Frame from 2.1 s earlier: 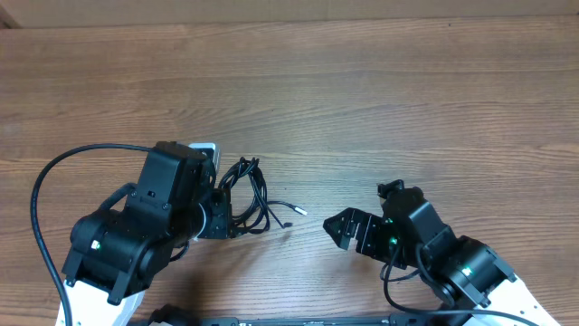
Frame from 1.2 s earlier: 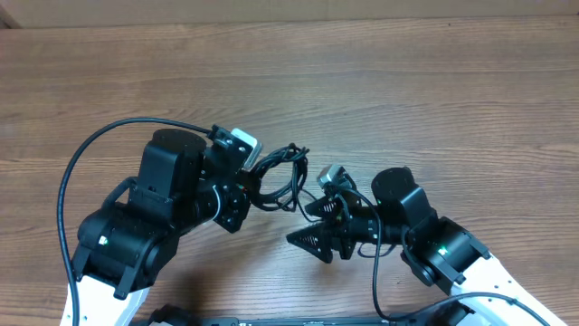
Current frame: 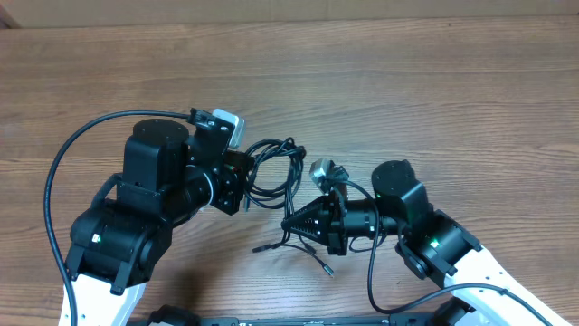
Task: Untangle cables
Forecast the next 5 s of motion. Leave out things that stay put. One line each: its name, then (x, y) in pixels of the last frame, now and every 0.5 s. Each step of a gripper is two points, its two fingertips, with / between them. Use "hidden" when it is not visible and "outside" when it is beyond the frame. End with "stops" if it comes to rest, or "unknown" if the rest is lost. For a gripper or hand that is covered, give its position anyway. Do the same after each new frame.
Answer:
black cable with silver plug: (279, 185) (293, 178) (302, 176) (304, 177) (305, 177) (301, 178) (295, 182) (297, 189) (295, 195) (291, 195) (310, 184)
long thin black cable: (276, 182) (290, 174) (300, 172) (303, 173) (304, 174) (299, 176) (293, 181) (294, 188) (293, 195) (289, 195) (308, 182)
short black USB cable: (275, 183) (289, 173) (297, 172) (302, 177) (307, 180) (301, 183) (290, 188) (289, 195) (288, 200) (286, 200) (308, 182)
robot's left gripper: (251, 160)/(251, 160) (263, 171)/(263, 172) (289, 200)/(289, 200) (298, 216)/(298, 217) (306, 209)/(306, 210) (303, 209)/(303, 210) (286, 197)/(286, 197) (289, 203)/(289, 203) (293, 205)/(294, 205) (295, 206)/(295, 207) (292, 221)/(292, 222)
robot's right gripper: (284, 222)/(284, 222) (307, 185)/(307, 185) (306, 168)/(306, 168) (300, 164)/(300, 164) (293, 169)/(294, 169) (291, 182)/(307, 176) (338, 172)/(364, 175) (330, 168)/(337, 166) (296, 175)/(301, 177) (284, 183)/(288, 186) (324, 131)/(324, 131)

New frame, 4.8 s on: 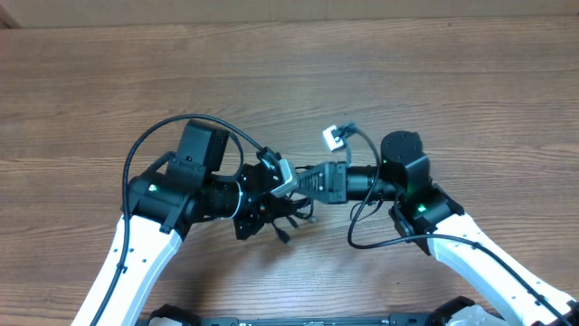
black cable with silver plug: (292, 195) (331, 172) (385, 144) (364, 152) (355, 174) (335, 175) (308, 163) (281, 150) (276, 143) (303, 134) (331, 142)
long thin black cable: (290, 195) (328, 168) (382, 141) (360, 149) (350, 175) (327, 176) (297, 159) (267, 142) (263, 137) (296, 130) (329, 139)
short black USB cable: (289, 198) (330, 163) (389, 137) (364, 141) (353, 163) (330, 164) (297, 150) (264, 137) (261, 134) (295, 127) (328, 136)
robot's left gripper: (294, 211)/(294, 211) (292, 222)/(292, 222) (266, 162)/(266, 162) (270, 142)/(291, 160) (288, 137)/(307, 182) (327, 129)/(342, 174) (326, 122)/(326, 122) (264, 120)/(264, 120) (270, 122)/(270, 122) (307, 109)/(307, 109) (348, 130)/(348, 130)
robot's right gripper: (288, 180)/(289, 180) (360, 115)/(360, 115) (442, 111)/(442, 111) (388, 126)/(388, 126) (366, 146)/(366, 146) (354, 151)/(354, 151) (353, 150)/(350, 149) (333, 148)/(347, 159) (312, 166)/(334, 188) (311, 150)/(331, 169) (333, 163)/(348, 179)

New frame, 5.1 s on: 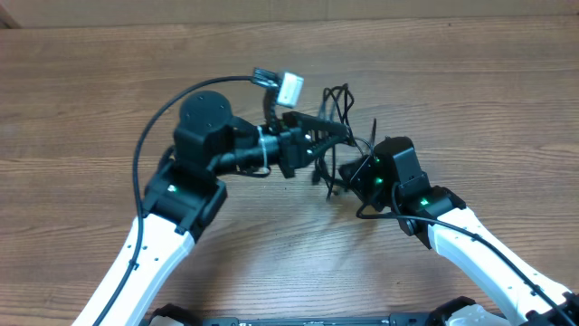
black cable with silver plug: (337, 145) (308, 159) (289, 166) (279, 160) (284, 162) (291, 165) (299, 165) (303, 164) (303, 163) (289, 161) (274, 159)
long thin black cable: (335, 141) (309, 154) (292, 161) (284, 154) (289, 156) (297, 159) (305, 160) (309, 161) (309, 161) (293, 157) (276, 154)
short black USB cable: (334, 139) (312, 156) (298, 166) (293, 160) (303, 161) (313, 164) (322, 165) (326, 165) (325, 165) (305, 158) (285, 150)
robot's left gripper: (342, 129)/(342, 129) (255, 116)/(260, 116) (224, 152)/(258, 141) (225, 165)/(258, 148) (250, 184)/(281, 159) (280, 182)/(314, 166) (279, 184)/(314, 188) (322, 184)/(348, 206) (336, 168)/(347, 176) (305, 158)/(305, 158) (270, 148)/(270, 148)
robot's right gripper: (344, 171)/(348, 176) (349, 181)/(349, 181) (308, 185)/(308, 185) (299, 175)/(299, 176) (306, 153)/(306, 153) (307, 158)/(307, 158) (330, 147)/(330, 147) (330, 148)/(330, 148) (329, 151)/(329, 151) (337, 131)/(343, 151) (318, 157)/(326, 167)

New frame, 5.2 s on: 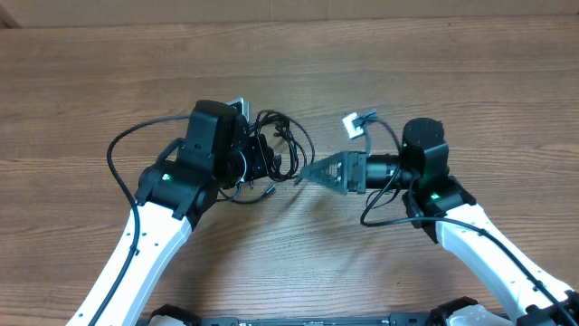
black cable with silver plug: (269, 158) (267, 160) (267, 162) (270, 163) (276, 166) (279, 161) (289, 154) (280, 147) (267, 139) (265, 130) (278, 135)
long thin black cable: (270, 152) (269, 154) (269, 155) (272, 157) (280, 160) (282, 155) (293, 149) (284, 143) (270, 134) (267, 122) (280, 128)
short black USB cable: (277, 148) (276, 149) (277, 151) (280, 152) (286, 156) (289, 148) (303, 140) (295, 133) (278, 119) (274, 103) (290, 105)
robot's left gripper: (270, 152)/(271, 152) (266, 156)/(266, 156) (271, 158)/(271, 158) (278, 161)/(279, 161) (282, 161)/(282, 161) (308, 140)/(308, 140) (328, 127)/(328, 127) (309, 98)/(309, 98) (283, 85)/(283, 85) (286, 65)/(286, 65) (309, 82)/(315, 84)
robot's right gripper: (303, 171)/(309, 168) (289, 180)/(301, 155) (273, 181)/(283, 165) (275, 176)/(276, 174) (297, 156)/(297, 156) (289, 165)/(289, 165) (286, 164)/(301, 148) (335, 148)/(359, 161) (348, 164)/(376, 180) (314, 176)/(339, 177) (314, 183)/(336, 185)

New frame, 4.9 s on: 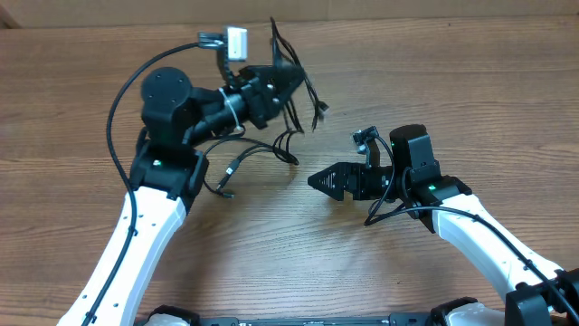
black cable with silver plug: (273, 127) (297, 166) (315, 198) (312, 204) (312, 204) (312, 205) (312, 205) (310, 200) (307, 195) stops
long thin black cable: (276, 119) (297, 163) (313, 201) (308, 206) (308, 206) (309, 207) (309, 207) (309, 204) stops
short black USB cable: (289, 95) (294, 147) (297, 188) (297, 187) (297, 188) (298, 189) (296, 186) (281, 163) (266, 141) (257, 136) (253, 141)
robot's left gripper: (304, 73)/(308, 75) (265, 154)/(302, 142) (277, 189)/(297, 183) (290, 171)/(290, 171) (292, 176)/(293, 176) (293, 180)/(293, 180) (296, 171)/(296, 171) (267, 110)/(267, 110) (246, 72)/(247, 72) (248, 98)/(248, 98) (247, 98)/(248, 98)
robot's right gripper: (311, 181)/(334, 181) (353, 182)/(379, 198) (355, 181)/(381, 198) (355, 181)/(381, 198) (355, 181)/(381, 198) (355, 181)/(381, 198) (355, 181)/(381, 198) (355, 181)/(381, 198) (356, 181)/(381, 198) (354, 186)/(378, 206) (351, 187)/(374, 206)

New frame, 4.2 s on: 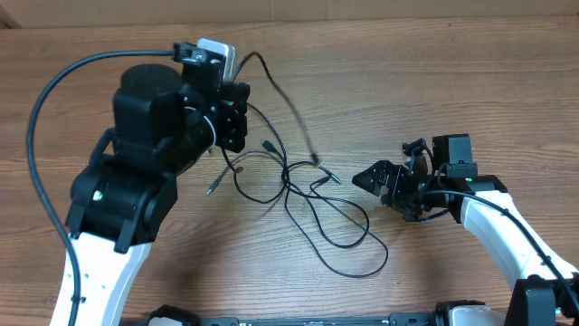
long thin black cable: (309, 201) (309, 201) (309, 201) (309, 201) (309, 198) (309, 196) (317, 197) (323, 198) stops
short black USB cable: (260, 132) (256, 138) (252, 144) (248, 149) (244, 148) (249, 165) (337, 113) (407, 71) hidden hidden hidden
robot's left gripper: (247, 89)/(247, 89) (247, 97)/(249, 98) (247, 105)/(247, 105) (222, 96)/(222, 96) (205, 92)/(205, 92) (188, 111)/(219, 102) (202, 131)/(250, 119) (222, 145)/(268, 134) stops
robot's right gripper: (355, 181)/(381, 198) (352, 188)/(374, 210) (353, 177)/(377, 193) (292, 198)/(320, 178) (235, 217)/(267, 188) (266, 196)/(266, 196) (362, 83)/(362, 83) (543, 7)/(543, 7) outside outside outside

